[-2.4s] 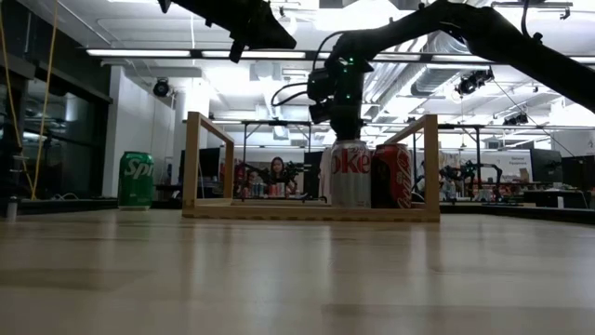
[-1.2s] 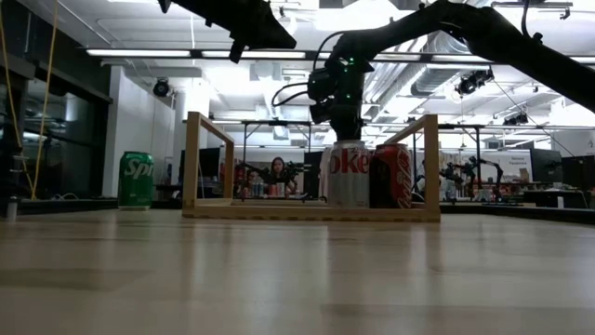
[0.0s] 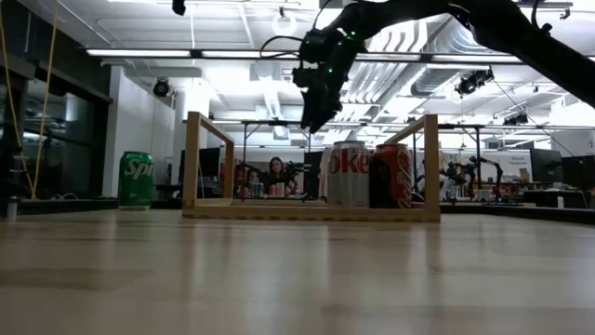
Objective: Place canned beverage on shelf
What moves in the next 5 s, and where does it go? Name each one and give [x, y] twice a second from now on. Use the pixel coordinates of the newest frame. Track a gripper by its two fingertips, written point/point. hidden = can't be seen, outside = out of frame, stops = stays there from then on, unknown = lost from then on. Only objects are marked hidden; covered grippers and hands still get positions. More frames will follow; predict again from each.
robot's left gripper: outside outside outside [241, 0]/[241, 0] outside outside outside outside [244, 2]/[244, 2] [252, 14]/[252, 14] [252, 14]/[252, 14]
robot's right gripper: [302, 127]/[310, 132] [312, 160]/[312, 160] [330, 166]/[330, 166] [299, 141]/[299, 141] [312, 147]/[312, 147] [322, 153]/[322, 153] [331, 157]/[331, 157] [324, 156]/[324, 156] [319, 185]/[319, 185] [329, 197]/[329, 197] [332, 201]/[332, 201]

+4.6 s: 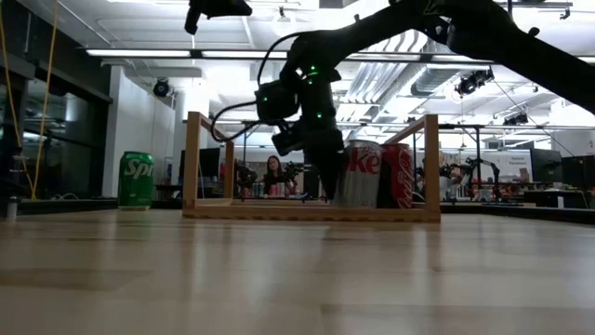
robot's left gripper: [252, 13]/[252, 13] [252, 14]/[252, 14] outside outside outside outside [198, 6]/[198, 4] [165, 83]/[186, 81] [136, 124]/[166, 128] [122, 135]/[155, 140] [115, 142]/[149, 146]
robot's right gripper: [334, 198]/[334, 198] [327, 201]/[327, 201] [298, 163]/[298, 163] [313, 56]/[313, 56] outside [392, 6]/[392, 6] outside outside [394, 11]/[394, 11] [386, 35]/[386, 35] [389, 41]/[389, 41]

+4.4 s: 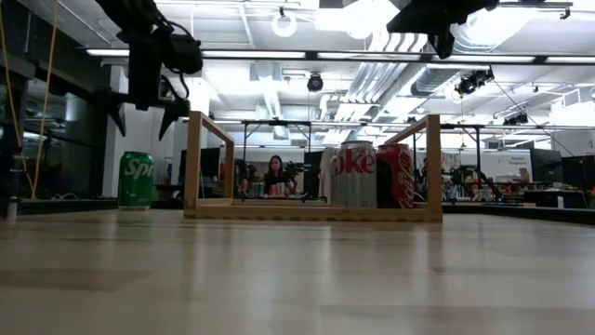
robot's left gripper: [126, 134]/[158, 138] [114, 143]/[149, 147] [116, 142]/[149, 145] [112, 142]/[145, 146] [112, 142]/[145, 146] [111, 146]/[144, 149] [115, 151]/[147, 153] [116, 149]/[149, 150] [118, 147]/[150, 149] [134, 147]/[164, 147] [132, 167]/[163, 170]
robot's right gripper: [386, 30]/[386, 30] [389, 41]/[389, 41] [389, 41]/[389, 41] [389, 41]/[389, 41] [389, 41]/[389, 41] [389, 41]/[389, 41] [392, 47]/[392, 47] stops

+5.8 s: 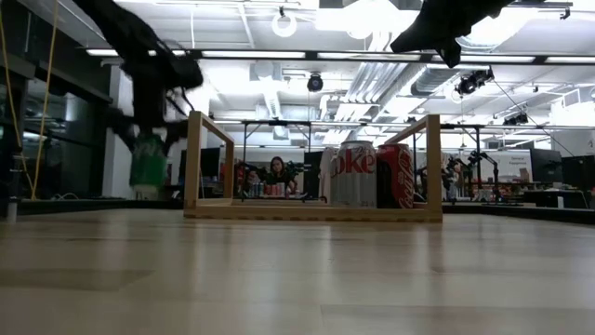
green Sprite can: [148, 165] [171, 60] [250, 14] [291, 63] [312, 126] [319, 143] [323, 158] [320, 164] [322, 177] stops
robot's left gripper: [136, 152]/[163, 156] [160, 55]/[184, 50] [247, 9]/outside [302, 55]/[309, 40] [318, 117]/[328, 109] [326, 139]/[336, 135] [330, 148]/[337, 147] [328, 150]/[336, 152] [328, 166]/[338, 168] [327, 166]/[339, 167] [330, 165]/[342, 164]
robot's right gripper: [391, 51]/[391, 51] [391, 52]/[391, 52] [391, 52]/[391, 52] [391, 51]/[391, 52] [391, 52]/[391, 52] [391, 52]/[391, 52] [391, 52]/[391, 52] [391, 52]/[391, 52] [391, 52]/[391, 52] [384, 63]/[384, 63] [383, 60]/[383, 60]

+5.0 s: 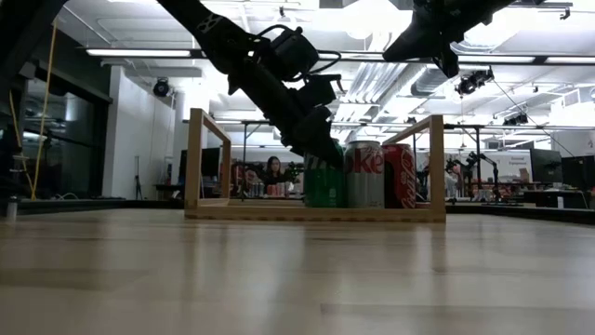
robot's left gripper: [330, 165]/[342, 164] [328, 153]/[343, 150] [296, 48]/[310, 24] outside outside outside outside outside outside [234, 8]/[234, 3] [234, 8]/[234, 3]
robot's right gripper: [383, 60]/[383, 60] [383, 58]/[383, 58] [373, 38]/[373, 38] outside outside outside outside outside outside/[431, 19] outside outside

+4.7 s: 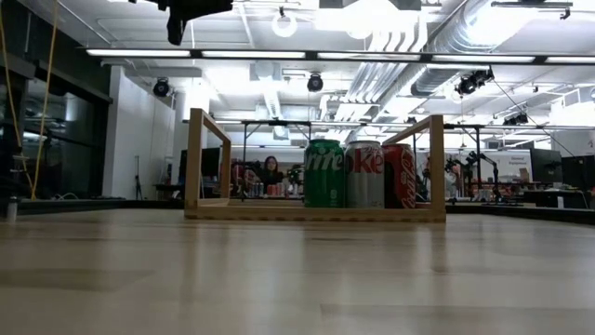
green Sprite can: hidden hidden hidden hidden [424, 29] [327, 0] [315, 9] [308, 16] [310, 20] [305, 17] [296, 8]
robot's left gripper: [234, 8]/[234, 3] [234, 8]/[234, 3] [234, 8]/[234, 3] outside outside outside [302, 21]/outside [304, 27]/outside [307, 34]/[308, 3] [308, 37]/outside [288, 54]/[288, 13]
robot's right gripper: outside outside outside [580, 27]/outside outside/[427, 28] outside outside/[325, 21] outside/[323, 23] outside/[325, 26] outside/[321, 23] outside/[311, 14]

